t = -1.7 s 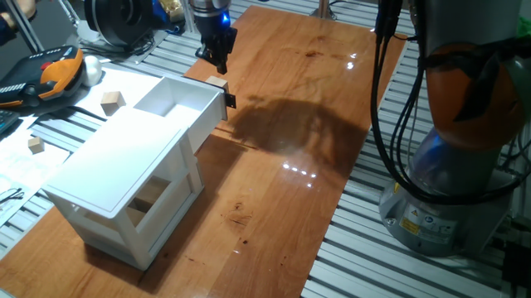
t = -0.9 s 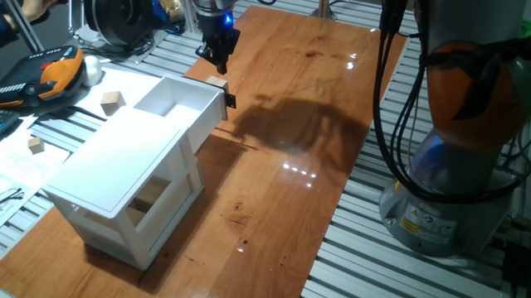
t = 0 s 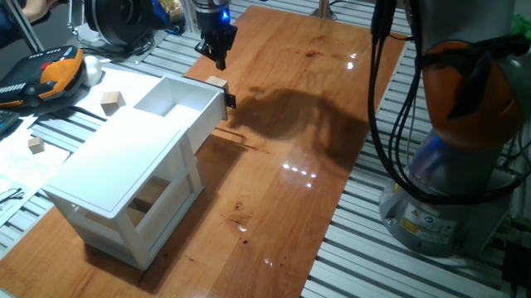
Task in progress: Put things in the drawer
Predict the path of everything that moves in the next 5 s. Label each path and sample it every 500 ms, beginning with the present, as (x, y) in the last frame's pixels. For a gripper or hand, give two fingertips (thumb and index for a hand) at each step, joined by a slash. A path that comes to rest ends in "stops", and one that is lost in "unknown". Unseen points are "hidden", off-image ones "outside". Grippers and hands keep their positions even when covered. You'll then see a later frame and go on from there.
human hand: (55, 3)/(58, 0) (55, 4)/(59, 0) (55, 4)/(60, 0) (55, 4)/(60, 0) (55, 5)/(60, 1) (56, 5)/(62, 1) (58, 5)/(64, 1) (61, 6)/(66, 2) (62, 6)/(67, 3) (64, 7)/(69, 4) (66, 8)/(72, 6)
gripper: (220, 66)/(220, 66) (216, 63)/(216, 63) (209, 59)/(209, 59) (204, 63)/(204, 63) (205, 65)/(205, 65) (203, 68)/(206, 65) (200, 73)/(211, 64) (198, 77)/(216, 61) (199, 81)/(218, 65) (202, 84)/(220, 68) (204, 87)/(222, 71)

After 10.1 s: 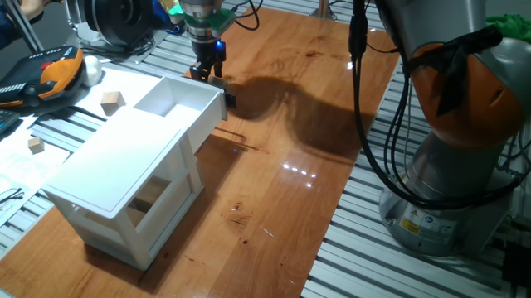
large wooden cube: (215, 89) (215, 89) (215, 89) (214, 89) (212, 84) (209, 77) (207, 71) (208, 71) (208, 71) (210, 70) (209, 66)
gripper: (203, 89)/(216, 75) (204, 91)/(216, 77) (205, 90)/(216, 79) (206, 91)/(216, 79) (203, 84)/(214, 72) (200, 71)/(211, 59) (198, 69)/(210, 57) (199, 69)/(210, 56) (198, 69)/(211, 57) (198, 69)/(211, 57) (199, 63)/(213, 52)

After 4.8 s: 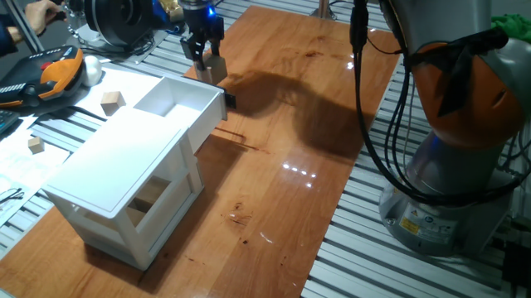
large wooden cube: (212, 70) (206, 60) (200, 50) (194, 41) (184, 43) (176, 52) (174, 62) (176, 67) (177, 68) (175, 72) (172, 77)
human hand: (56, 13)/(63, 8) (49, 10)/(55, 6) (42, 7)/(48, 3) (36, 5)/(41, 1) (34, 4)/(40, 1) (33, 7)/(39, 6) (33, 10)/(39, 11) (34, 11)/(41, 13) (37, 7)/(44, 5) stops
gripper: (200, 68)/(214, 57) (199, 54)/(213, 43) (193, 44)/(207, 33) (181, 37)/(197, 25) (170, 37)/(187, 24) (162, 45)/(178, 31) (161, 57)/(177, 43) (164, 65)/(180, 50) (164, 64)/(179, 48) (163, 65)/(178, 50) (159, 73)/(175, 58)

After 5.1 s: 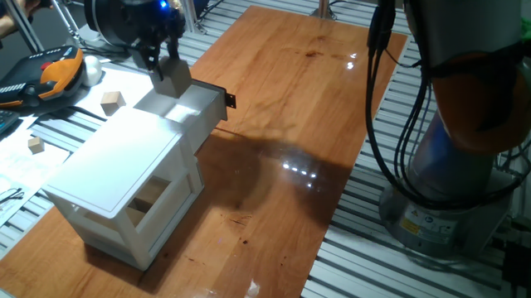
large wooden cube: (171, 78) (172, 85) (173, 93) (174, 98) (174, 102) (175, 105) (176, 108) (177, 109) stops
human hand: (39, 6)/(46, 2) (39, 9)/(46, 5) (38, 11)/(46, 7) (39, 12)/(47, 7) (40, 12)/(49, 6) (42, 14)/(50, 7) (44, 16)/(52, 9) stops
gripper: (159, 74)/(174, 58) (159, 81)/(173, 65) (160, 90)/(175, 74) (162, 95)/(176, 79) (162, 98)/(176, 82) (162, 102)/(177, 87) (163, 105)/(178, 89) (165, 106)/(180, 91) stops

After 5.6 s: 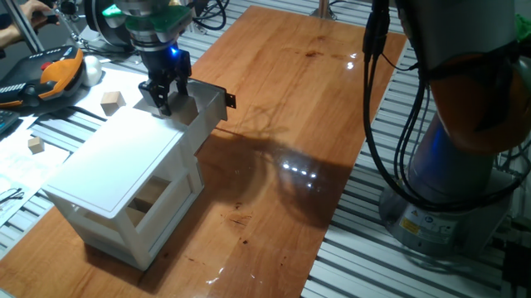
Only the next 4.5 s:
human hand: (45, 17)/(53, 11) (45, 17)/(53, 11) (43, 15)/(51, 8) (40, 12)/(47, 5) (37, 6)/(43, 2) (40, 4)/(46, 1) (48, 4)/(54, 0) (52, 7)/(59, 1) (54, 8)/(61, 2) (55, 10)/(62, 3)
gripper: (166, 109)/(181, 94) (165, 110)/(182, 92) (162, 103)/(180, 85) (161, 87)/(173, 76) (168, 66)/(171, 63) (182, 62)/(182, 62) (192, 62)/(192, 62) (196, 67)/(196, 67) (196, 71)/(199, 69) (195, 75)/(201, 68)

